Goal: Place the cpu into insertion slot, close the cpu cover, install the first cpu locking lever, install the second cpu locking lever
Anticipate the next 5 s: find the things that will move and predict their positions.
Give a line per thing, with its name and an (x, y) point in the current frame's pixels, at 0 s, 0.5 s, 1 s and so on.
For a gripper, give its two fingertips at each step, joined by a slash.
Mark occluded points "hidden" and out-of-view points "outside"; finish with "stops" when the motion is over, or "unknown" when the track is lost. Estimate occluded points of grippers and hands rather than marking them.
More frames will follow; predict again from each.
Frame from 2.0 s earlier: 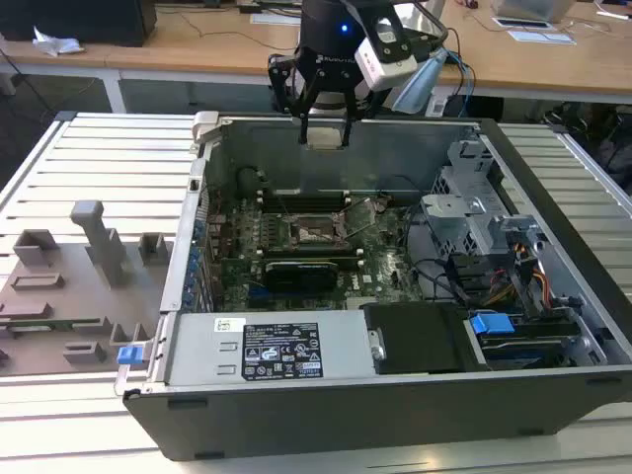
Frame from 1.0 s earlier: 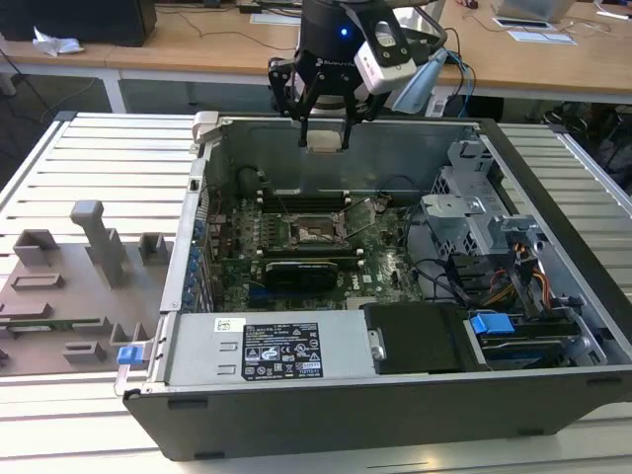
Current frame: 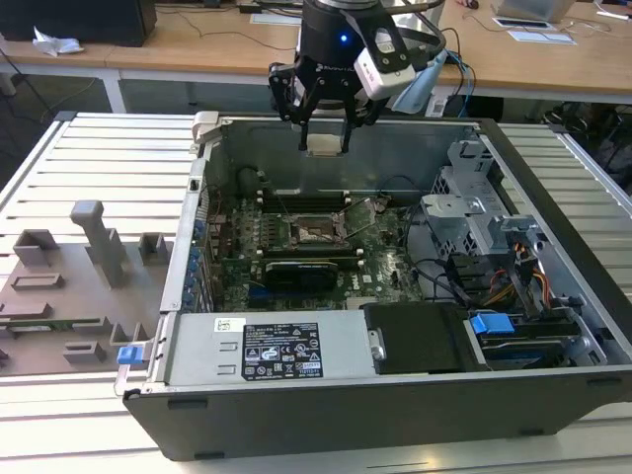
silver cpu chip: (324, 145) (324, 150) (323, 154) (323, 159) (326, 162) (327, 166) (328, 170) (329, 174) (330, 177) (330, 180) (330, 183)
gripper: (340, 151)/(306, 149) (340, 153)/(306, 152) (340, 160)/(306, 158) (339, 165)/(306, 163) (340, 168)/(307, 167) (346, 169)/(312, 168) (346, 172)/(313, 171) (346, 177)/(313, 176) (345, 182)/(313, 181) (345, 185)/(313, 184) (345, 187)/(313, 186)

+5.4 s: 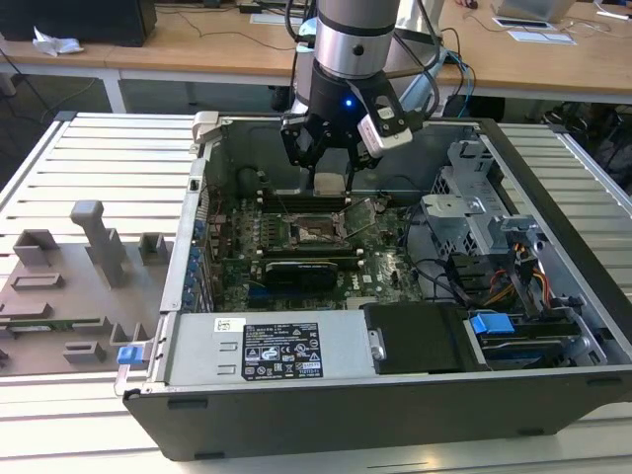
silver cpu chip: (330, 185) (329, 188) (329, 191) (329, 194) (328, 196) stops
gripper: (345, 189)/(313, 188) (344, 193)/(313, 192) (343, 196)/(313, 195) (344, 198)/(313, 197) (344, 199)/(313, 198) (343, 204)/(313, 203) stops

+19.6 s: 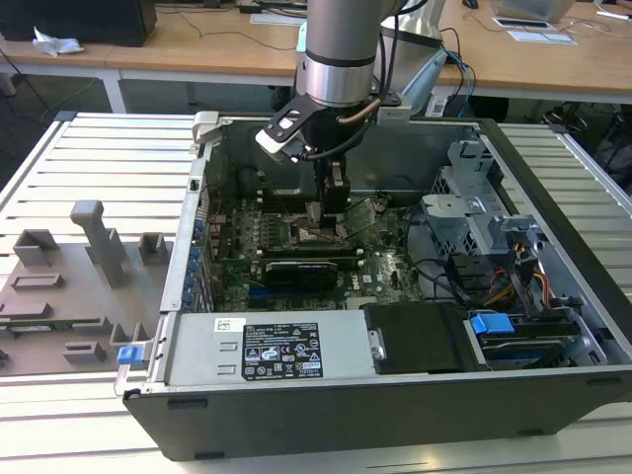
gripper: (327, 227)/(323, 207) (327, 223)/(323, 203) (327, 223)/(322, 204) (326, 225)/(322, 206) (326, 226)/(322, 207) (326, 227)/(322, 208) (326, 229)/(322, 209) (325, 231)/(322, 211) (322, 233)/(318, 213) stops

